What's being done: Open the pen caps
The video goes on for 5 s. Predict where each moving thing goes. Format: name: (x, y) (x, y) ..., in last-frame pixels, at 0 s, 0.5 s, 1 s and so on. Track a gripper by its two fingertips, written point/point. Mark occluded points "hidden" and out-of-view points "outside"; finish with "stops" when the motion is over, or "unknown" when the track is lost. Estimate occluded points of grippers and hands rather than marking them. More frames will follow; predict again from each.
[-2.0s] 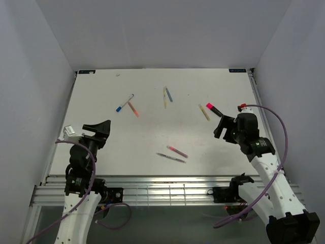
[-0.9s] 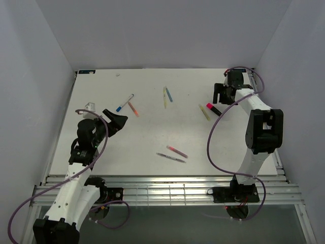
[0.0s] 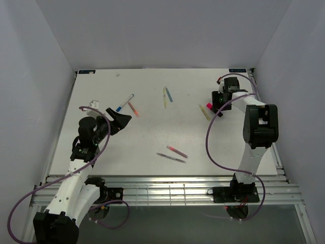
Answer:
black highlighter with pink tip: (216, 111) (216, 111) (203, 113) (189, 117) (180, 122) (177, 124) stops
pink highlighter cap: (209, 106) (213, 104) (199, 105) (185, 109) (175, 115) (173, 116) (173, 116) (173, 116) (172, 115) (169, 116) (166, 117)
robot's left gripper: (121, 121)/(130, 116) (123, 122)/(131, 116) (136, 119)/(142, 115) (157, 110)/(164, 107) (168, 115)/(173, 112) (172, 115)/(175, 113) (174, 113)/(175, 112) (174, 114)/(175, 113) (174, 112)/(175, 111) (169, 113)/(170, 112) (163, 112)/(164, 111)
robot's right gripper: (213, 110)/(221, 110) (215, 112)/(219, 112) (211, 113)/(215, 113) (187, 119)/(191, 118) (177, 124)/(180, 123) (175, 124)/(178, 123) (174, 124)/(178, 123) (172, 124)/(176, 123) (174, 124)/(178, 122) (172, 125)/(174, 123) (174, 129)/(177, 127)

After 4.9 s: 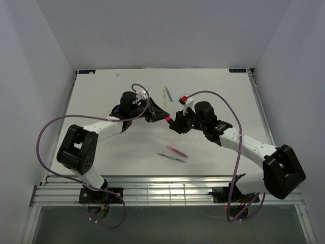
black highlighter with pink tip: (173, 125) (189, 130) (192, 129) (191, 126) stops
pink highlighter cap: (168, 118) (158, 108) (169, 123) (176, 126) (178, 126) (180, 125) stops
dark yellow pen: hidden hidden hidden hidden hidden hidden (204, 112) (204, 112) (206, 112) (192, 116) (183, 122)
translucent yellowish pen cap: hidden hidden hidden hidden hidden hidden (200, 106) (200, 106) (203, 106) (188, 108) (178, 113)
robot's left gripper: (167, 115)/(168, 114) (153, 103)/(154, 102) (170, 122)/(172, 121) (178, 125)/(179, 125) (178, 127)/(181, 126) (176, 124)/(182, 122) (169, 124)/(176, 122) (168, 116)/(172, 115) (169, 117)/(170, 117) (172, 114)/(174, 114) (173, 113)/(176, 111)
robot's right gripper: (171, 126)/(174, 124) (188, 135)/(192, 133) (190, 129)/(194, 129) (188, 127)/(193, 126) (186, 126)/(192, 125) (185, 125)/(193, 124) (200, 105)/(209, 104) (203, 111)/(209, 110) (205, 114)/(207, 114) (194, 116)/(195, 116) (183, 125)/(184, 124)

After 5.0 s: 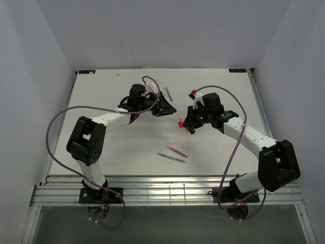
dark yellow pen: (182, 122) (179, 125) (179, 124) (179, 124) (179, 124) (179, 124) (186, 127) (194, 125) (198, 124) (197, 126) (196, 128)
translucent yellowish pen cap: (178, 114) (174, 116) (174, 116) (175, 116) (175, 116) (174, 116) (170, 116) (168, 120) (171, 126) (175, 126) (175, 125)
robot's left gripper: (173, 113)/(176, 111) (175, 115)/(178, 113) (176, 115)/(178, 114) (178, 114)/(178, 114) (178, 115)/(178, 115) (176, 117)/(176, 116) (168, 110)/(168, 110) (171, 122)/(171, 122) (174, 124)/(175, 124) (173, 126)/(176, 125) (170, 125)/(176, 122)
robot's right gripper: (183, 125)/(184, 124) (179, 127)/(180, 127) (179, 126)/(179, 126) (177, 126)/(179, 125) (176, 126)/(177, 126) (178, 127)/(179, 126) (185, 129)/(186, 128) (194, 122)/(195, 122) (197, 125)/(199, 125) (194, 127)/(199, 126) (193, 127)/(200, 126)

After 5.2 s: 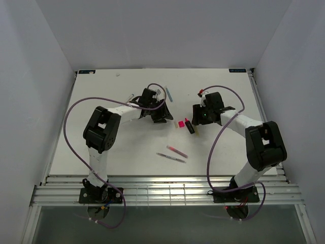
thin yellow and white pen: (165, 98) (165, 98) (165, 98) (164, 98) (160, 100) (156, 102) (155, 104) (161, 104) (165, 106) (166, 110) (168, 112)
small clear pen cap: hidden (165, 106) (165, 106) (165, 106) (160, 108) (156, 110) (153, 112) (158, 113) (161, 116) (162, 120) (163, 122)
blue pen: (169, 94) (169, 94) (169, 94) (169, 94) (173, 95) (177, 96) (182, 97) (189, 99) (195, 101) (200, 103) hidden
robot's left gripper: (166, 121)/(172, 118) (163, 93)/(166, 92) (162, 100)/(164, 99) (162, 101)/(168, 100) (162, 100)/(165, 100) (158, 103)/(158, 103) (155, 109)/(156, 109) (161, 105)/(162, 105) (163, 111)/(164, 111) (164, 116)/(165, 116) (165, 117)/(166, 117)
robot's right gripper: (192, 123)/(200, 121) (192, 116)/(200, 114) (192, 115)/(200, 114) (192, 117)/(200, 116) (192, 116)/(200, 115) (192, 117)/(200, 116) (190, 118)/(198, 117) (199, 106)/(206, 107) stops

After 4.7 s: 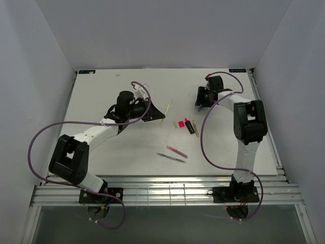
thin yellow and white pen: (167, 112) (168, 112) (171, 111) (172, 111) (172, 113) (171, 114) (172, 116) (173, 118) (174, 117) (177, 118) (195, 102)
small clear pen cap: (162, 121) (164, 123) (166, 123) (168, 123) (169, 126) (170, 128) (170, 130) (170, 132) (168, 132) (169, 132) (167, 136)
robot's left gripper: (164, 116)/(165, 116) (166, 117)/(167, 117) (169, 115)/(170, 115) (171, 116)/(171, 116) (171, 118)/(172, 118) (169, 125)/(171, 124) (172, 126)/(172, 126) (173, 130)/(173, 130) (171, 129)/(172, 130) (171, 130)/(172, 130) (168, 142)/(169, 142)
robot's right gripper: (196, 105)/(203, 106) (193, 104)/(201, 104) (178, 110)/(182, 110) (175, 107)/(178, 107) (169, 109)/(169, 109) (170, 110)/(170, 110) (170, 110)/(170, 110) (172, 112)/(172, 112) (174, 112)/(174, 112) (178, 114)/(179, 114) (202, 93)/(202, 93)

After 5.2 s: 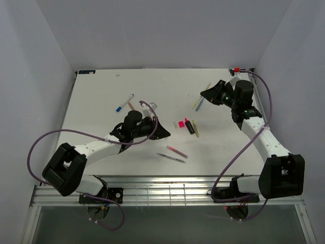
thin yellow and white pen: (202, 96) (203, 113) (204, 125) (202, 127) (199, 129) stops
small clear pen cap: (167, 137) (168, 128) (171, 127) (172, 127) stops
blue pen: (201, 103) (201, 103) (201, 103) (201, 103) (201, 103) hidden (201, 103) (198, 102) (190, 106) (179, 118) (174, 124)
robot's left gripper: (169, 134)/(170, 134) (169, 127)/(169, 127) (171, 126)/(172, 126) (171, 126)/(173, 125) (169, 125)/(174, 124) (165, 122)/(171, 120) (163, 119)/(169, 118) (161, 123)/(168, 122) (162, 116)/(168, 113) (169, 117)/(175, 115) (170, 118)/(175, 116)
robot's right gripper: (202, 93)/(203, 93) (203, 113)/(204, 113) (204, 122)/(204, 122) (201, 123)/(203, 124) (196, 123)/(202, 124) (197, 102)/(204, 104) (197, 104)/(202, 105) (196, 106)/(197, 107) (190, 112)/(191, 112) (179, 126)/(180, 126) (175, 128)/(176, 128)

